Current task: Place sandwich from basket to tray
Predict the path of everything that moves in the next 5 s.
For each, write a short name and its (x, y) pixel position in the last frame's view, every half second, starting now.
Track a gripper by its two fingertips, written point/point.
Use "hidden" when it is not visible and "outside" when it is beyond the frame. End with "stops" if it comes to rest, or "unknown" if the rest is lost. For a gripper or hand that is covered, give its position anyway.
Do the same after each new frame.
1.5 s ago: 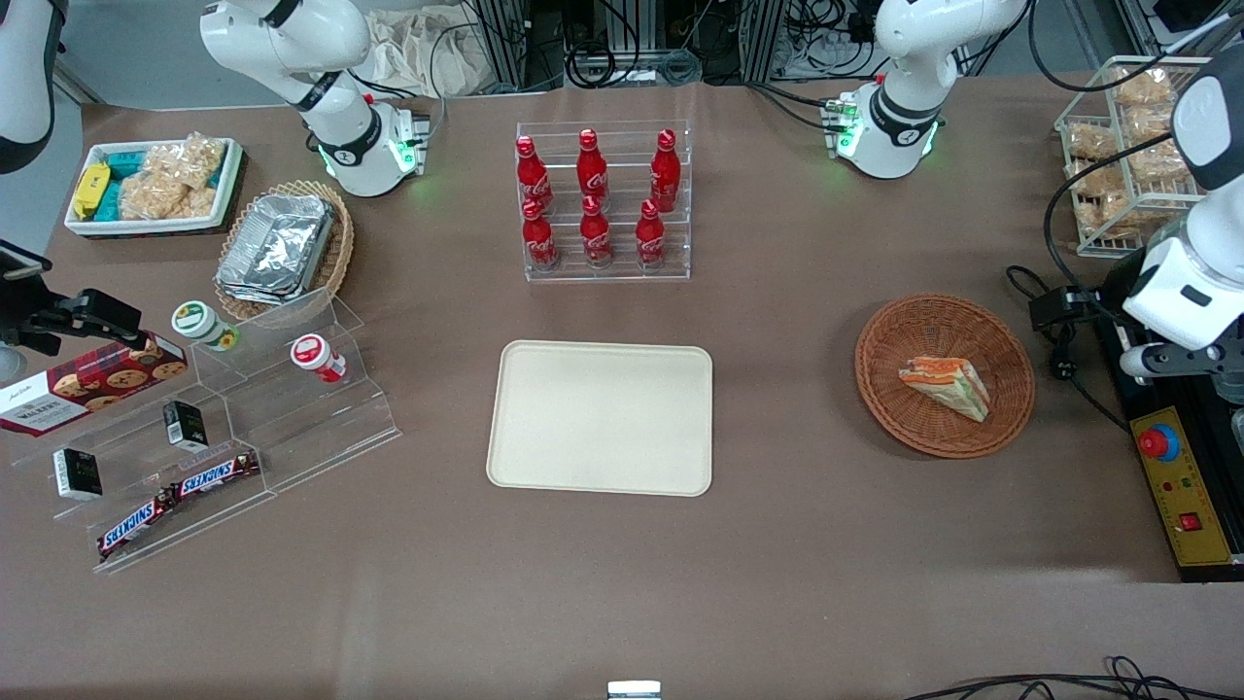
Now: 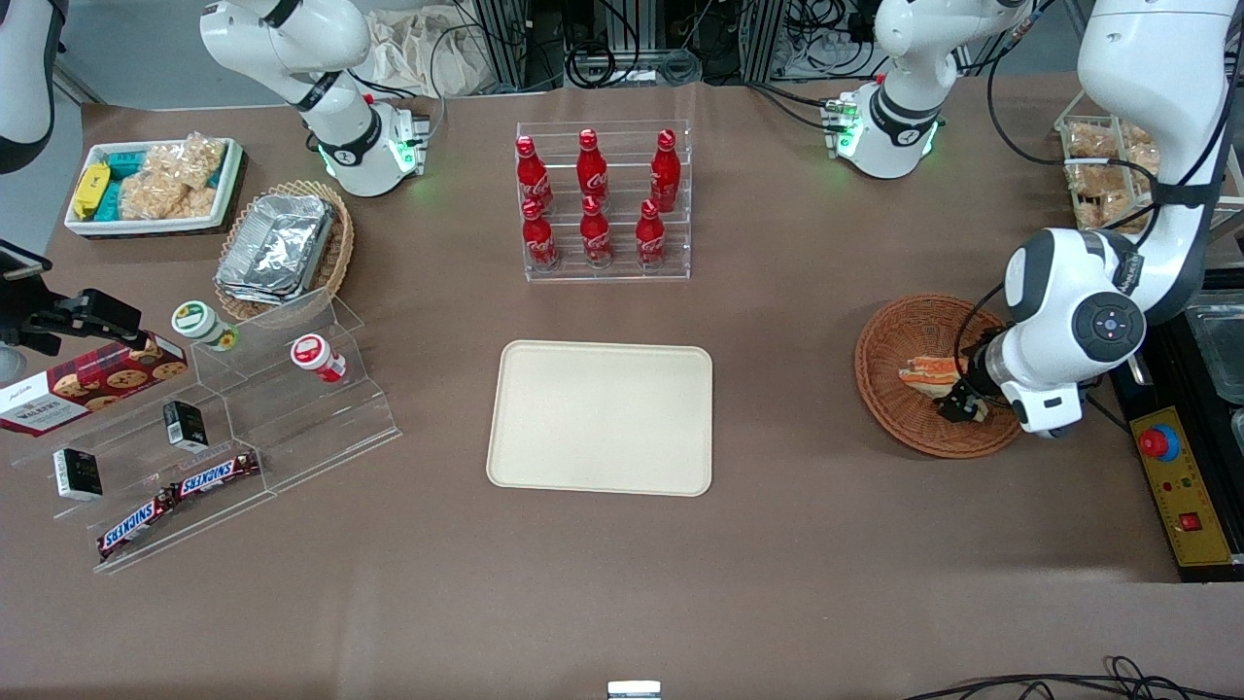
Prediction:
triangular sandwich: (945, 385) (945, 385) (948, 373) (985, 360) (954, 372) hidden hidden hidden hidden (680, 436) (680, 436)
gripper: (954, 410)/(976, 363) (957, 402)/(977, 356) (955, 388)/(966, 364) (999, 365)/(1007, 355) (963, 369)/(975, 363) (793, 380)/(806, 379) (695, 414)/(706, 414) (673, 421)/(683, 422) (662, 440)/(707, 441) (780, 456)/(845, 444) (892, 395)/(957, 372)

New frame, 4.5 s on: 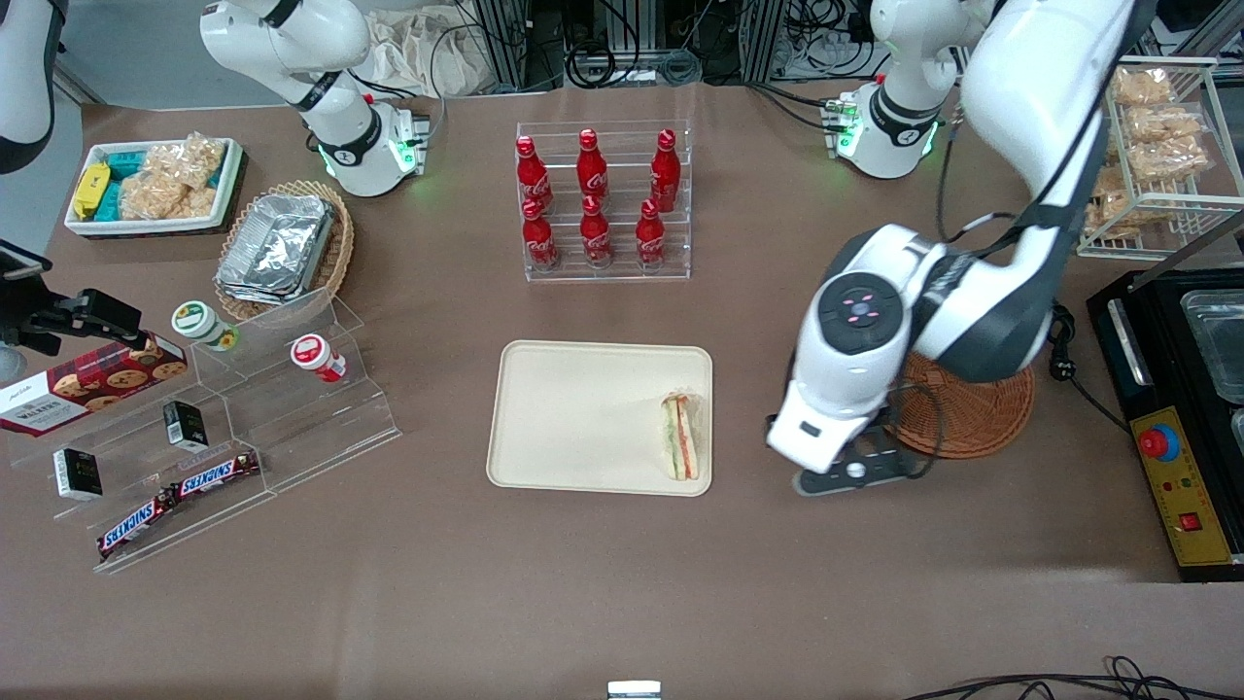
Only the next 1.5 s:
gripper: (793, 455)/(858, 440) (899, 389)/(966, 366) (975, 369)/(1042, 342) (1036, 368)/(1110, 355)

